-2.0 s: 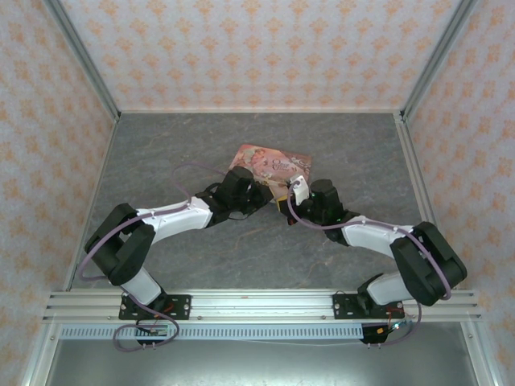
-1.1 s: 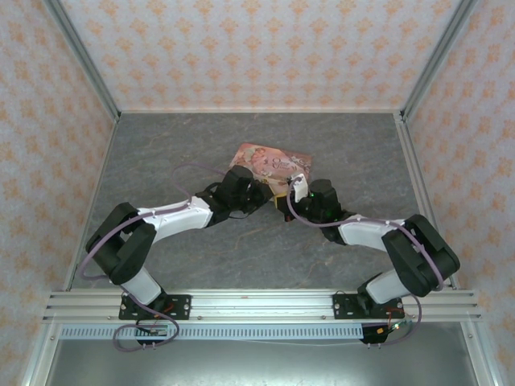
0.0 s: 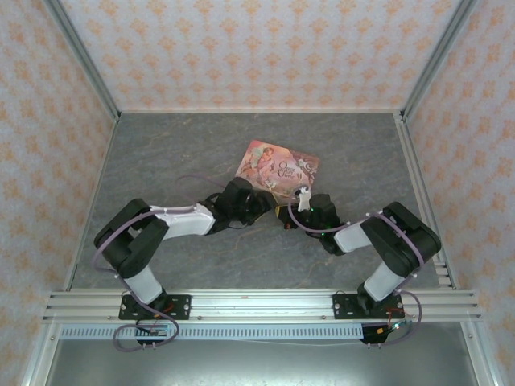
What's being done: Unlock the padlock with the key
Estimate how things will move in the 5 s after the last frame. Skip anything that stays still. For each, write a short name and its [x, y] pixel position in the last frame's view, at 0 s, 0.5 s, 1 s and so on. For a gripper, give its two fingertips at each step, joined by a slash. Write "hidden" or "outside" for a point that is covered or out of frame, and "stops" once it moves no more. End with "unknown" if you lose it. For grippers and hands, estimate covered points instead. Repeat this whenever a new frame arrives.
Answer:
robot's left gripper: [263, 212]/[275, 202] [257, 209]/[265, 198] [265, 208]/[269, 199] [269, 204]/[271, 199] [270, 202]/[271, 201] [267, 204]/[268, 203] stops
robot's right gripper: [278, 208]/[278, 208] [277, 208]/[277, 208] [276, 206]/[276, 207] [275, 206]/[275, 206] [275, 204]/[278, 205] [282, 200]/[293, 201] [279, 206]/[300, 190] [274, 226]/[288, 201] [274, 223]/[281, 207] [273, 217]/[277, 208] [272, 214]/[275, 208]

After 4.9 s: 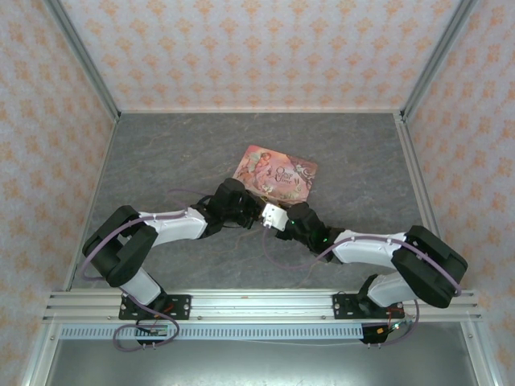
pink illustrated box: [274, 177] [274, 176] [274, 176] [274, 175] [273, 175] [273, 174] [272, 172] [264, 169] [264, 169] [265, 170] [262, 175]
robot's left gripper: [267, 207]/[267, 207] [267, 207]/[267, 207] [267, 207]/[267, 207] [265, 208]/[265, 207] [265, 211]/[268, 205] [245, 214]/[254, 196] [213, 210]/[228, 191] [205, 212]/[224, 194] [199, 202]/[220, 184] [205, 178]/[228, 164] [219, 177]/[239, 165]
robot's right gripper: [272, 214]/[275, 208] [272, 210]/[272, 210] [273, 210]/[273, 210] [270, 211]/[270, 211] [268, 212]/[268, 212] [268, 214]/[268, 214] [268, 210]/[268, 210] [267, 210]/[268, 212] [273, 206]/[286, 216] [278, 199]/[299, 207] [273, 202]/[292, 207]

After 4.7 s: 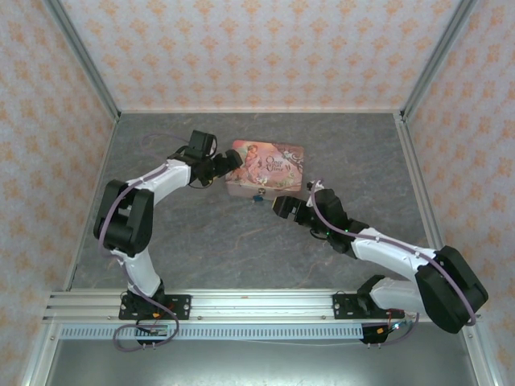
pink illustrated box: [265, 170] [260, 178] [256, 187] [250, 189] stops
small blue padlock: [258, 198] [258, 207] [258, 217] stops
small silver key: [253, 203] [255, 212] [256, 222] [256, 224] stops
robot's left gripper: [216, 175]/[238, 163] [217, 184]/[235, 173] [213, 205]/[230, 192] [208, 214]/[225, 200] stops
robot's right gripper: [276, 202]/[296, 208] [270, 202]/[288, 205] [267, 208]/[283, 210] [270, 190]/[284, 193] [269, 208]/[279, 208] [259, 211]/[267, 212] [257, 209]/[264, 210] [256, 210]/[261, 211] [258, 212]/[262, 213] [260, 214]/[262, 214] [264, 214]/[264, 214]

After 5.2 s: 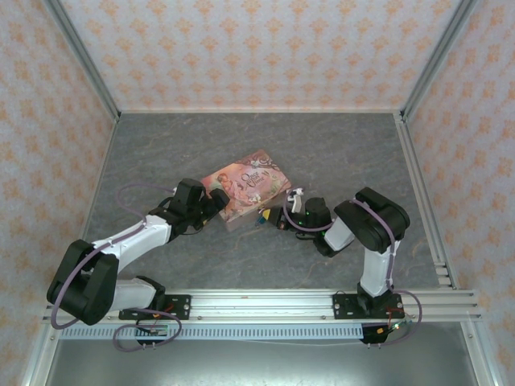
small blue padlock: [262, 218] [264, 211] [271, 206] [287, 210] [296, 229] [298, 250] stops
small silver key: [258, 225] [260, 218] [267, 213] [284, 217] [295, 237] [297, 258] [294, 257] stops
robot's left gripper: [208, 215]/[225, 200] [208, 215]/[225, 200] [206, 216]/[224, 200] [192, 203]/[214, 189] [175, 200]/[200, 187] [172, 205]/[198, 193] [170, 206]/[197, 195] [156, 194]/[185, 183] [138, 180]/[172, 172] [136, 187]/[167, 180] [140, 187]/[169, 181]
robot's right gripper: [265, 213]/[265, 213] [268, 207]/[268, 207] [273, 200]/[273, 200] [290, 201]/[290, 201] [304, 232]/[304, 232] [299, 245]/[299, 245] [295, 240]/[301, 241] [312, 206]/[323, 206] [341, 189]/[368, 189] [357, 188]/[385, 196] [352, 182]/[378, 190]

